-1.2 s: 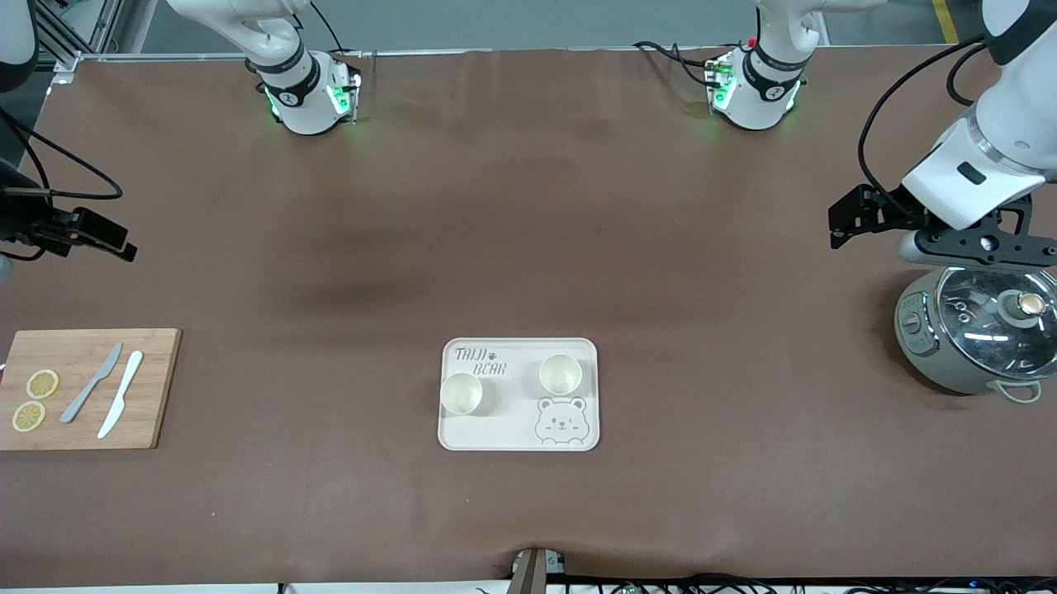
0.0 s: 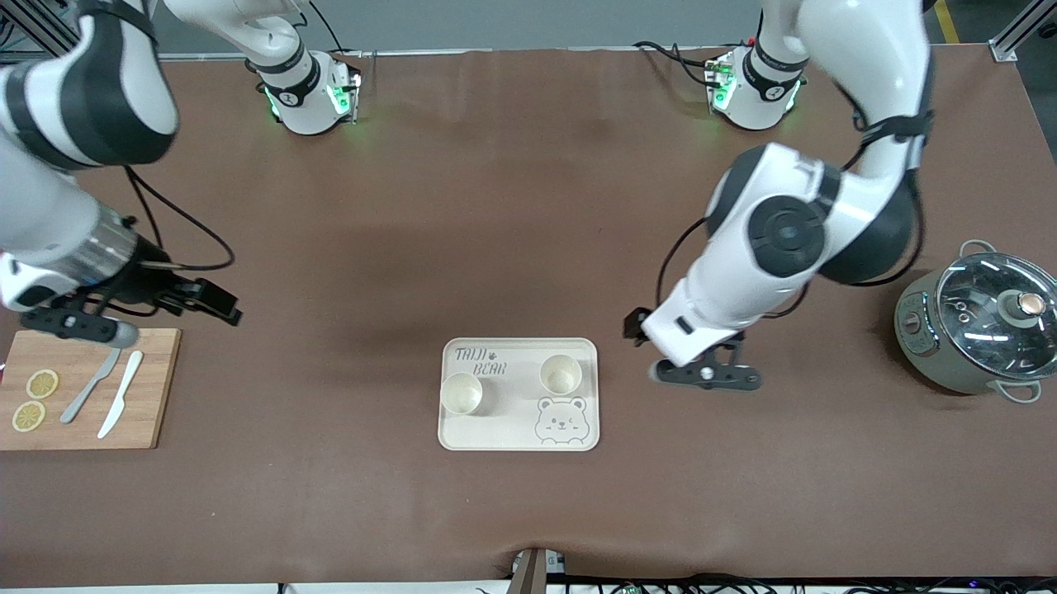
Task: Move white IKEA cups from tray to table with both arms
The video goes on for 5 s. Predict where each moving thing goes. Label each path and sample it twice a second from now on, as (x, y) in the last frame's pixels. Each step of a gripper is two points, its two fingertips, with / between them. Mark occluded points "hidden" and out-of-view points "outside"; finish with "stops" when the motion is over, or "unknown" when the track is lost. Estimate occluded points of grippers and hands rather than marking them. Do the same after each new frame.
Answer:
white cup: (462, 394) (462, 394) (462, 394) (462, 394) (462, 394) (462, 396) (438, 408) (388, 424) (303, 435) (228, 436) (207, 427)
white cup: (560, 375) (560, 375) hidden (560, 375) hidden hidden hidden (731, 313) (806, 283) (797, 300) (782, 309)
robot's left gripper: (635, 342)/(693, 348) (570, 371)/(622, 378) (561, 385)/(609, 393) (558, 381)/(605, 388) (556, 370)/(598, 375) (573, 374)/(582, 375) (610, 377)/(612, 377) (757, 317)/(759, 318) (842, 284)/(843, 284) (811, 310)/(813, 311) (793, 318)/(803, 321)
robot's right gripper: (186, 311)/(238, 320) (280, 340)/(327, 356) (358, 366)/(401, 385) (395, 384)/(437, 401) (419, 382)/(460, 397) (441, 391)/(456, 397) (442, 399)/(443, 399) (375, 418)/(376, 418) (282, 438)/(283, 438) (210, 443)/(211, 442) (184, 434)/(186, 434)

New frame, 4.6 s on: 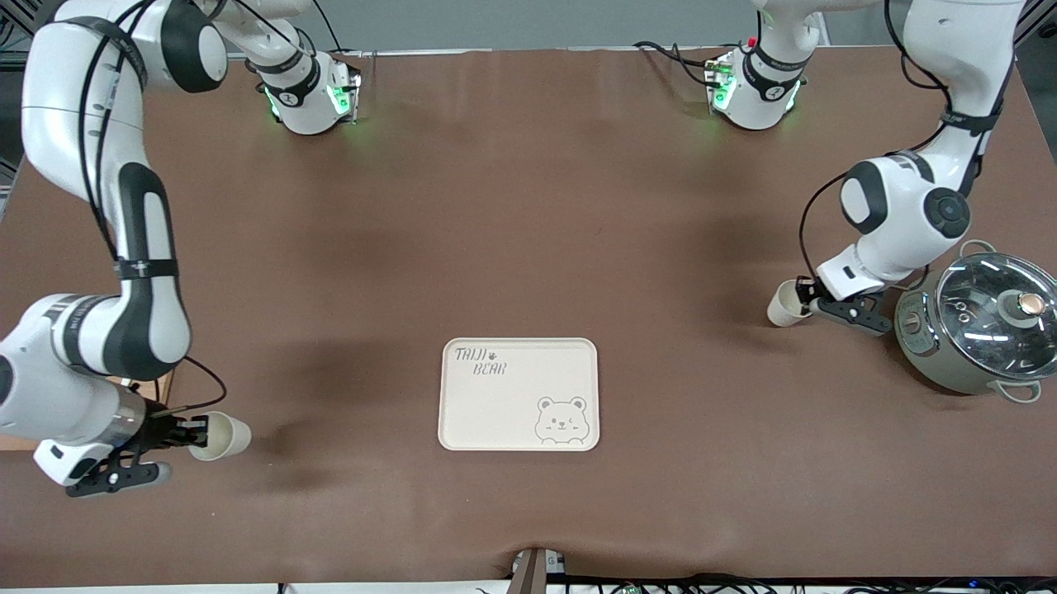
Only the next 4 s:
robot's left gripper: (804, 313)/(805, 313) (792, 318)/(806, 324) (799, 305)/(843, 323) (798, 322)/(849, 331) (788, 278)/(852, 291) (823, 228)/(895, 241) (832, 230)/(905, 243) (826, 228)/(894, 243) (829, 234)/(898, 248)
robot's right gripper: (202, 442)/(203, 442) (187, 432)/(189, 432) (202, 426)/(206, 425) (182, 433)/(218, 423) (144, 435)/(192, 422) (80, 383)/(135, 377) (36, 321)/(95, 322) outside/(62, 270) (2, 248)/(66, 253)

